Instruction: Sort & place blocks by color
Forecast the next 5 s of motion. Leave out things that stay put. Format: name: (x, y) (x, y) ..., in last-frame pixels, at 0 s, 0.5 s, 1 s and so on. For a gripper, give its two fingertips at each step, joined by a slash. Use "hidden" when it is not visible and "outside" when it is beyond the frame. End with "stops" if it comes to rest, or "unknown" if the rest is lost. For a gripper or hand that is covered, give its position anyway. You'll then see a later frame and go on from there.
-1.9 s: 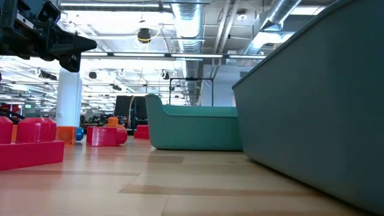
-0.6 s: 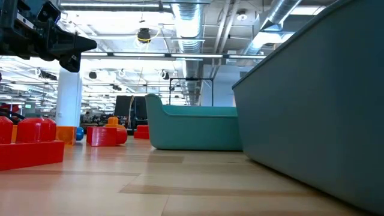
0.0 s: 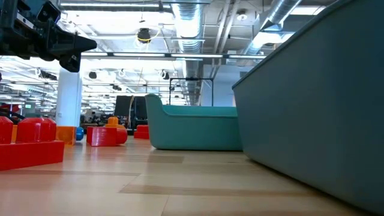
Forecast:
robot's right gripper: (306, 59)/(304, 60) (306, 59)/(304, 60) (306, 59)/(304, 60) (306, 59)/(304, 60) (305, 56)/(303, 57) (308, 22)/(307, 24) (313, 8)/(311, 11) (302, 22)/(301, 26) (303, 34)/(303, 41) (302, 69)/(302, 72) (316, 97)/(316, 99)

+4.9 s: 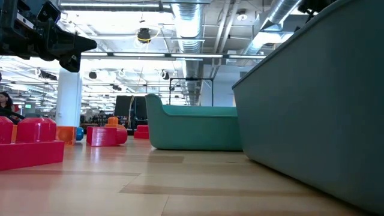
robot's right gripper: (306, 92)/(307, 95) (339, 94)/(339, 95) (341, 107)/(337, 106) (346, 127)/(333, 121) (341, 131)/(328, 126) (349, 138)/(332, 131) (328, 125)/(322, 124) (310, 112)/(310, 116) (320, 136)/(319, 134) (327, 128)/(325, 126) (324, 129)/(340, 127)

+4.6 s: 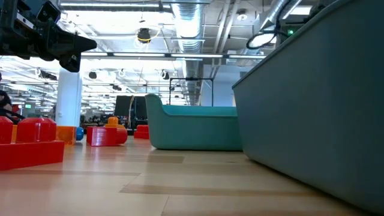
robot's right gripper: (332, 129)/(332, 126) (324, 133)/(342, 131) (326, 141)/(340, 141) (329, 128)/(334, 128) (328, 112)/(330, 112) (345, 122)/(361, 118) (365, 134)/(380, 125) (360, 132)/(376, 124) outside outside/(383, 132) (356, 132)/(357, 128)

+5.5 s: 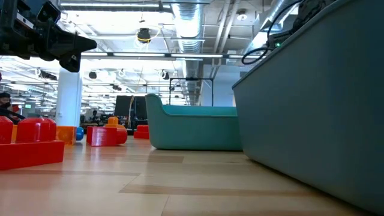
robot's right gripper: (333, 119)/(334, 116) (337, 133)/(343, 126) (336, 136)/(346, 132) (329, 144)/(340, 141) (333, 143)/(341, 141) (316, 114)/(325, 117) (258, 71)/(265, 84) (234, 59)/(237, 77) (226, 71)/(229, 88) (224, 67)/(230, 90) (197, 14)/(199, 39)

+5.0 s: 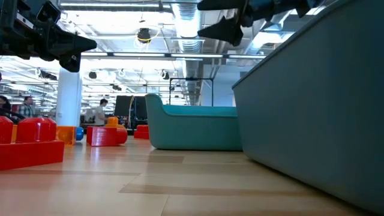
robot's left gripper: (94, 46)/(94, 46) (94, 46)/(94, 46) (94, 46)/(94, 46) (94, 46)/(94, 46) (94, 46)/(94, 46) (95, 41)/(95, 41) (98, 44)/(97, 44) (105, 69)/(101, 61) (96, 94)/(86, 93) (48, 116)/(30, 112) (32, 133)/(15, 132)
robot's right gripper: (197, 14)/(199, 39) (197, 27)/(201, 44) (232, 24)/(234, 40) (243, 13)/(244, 28) outside outside outside outside outside stops

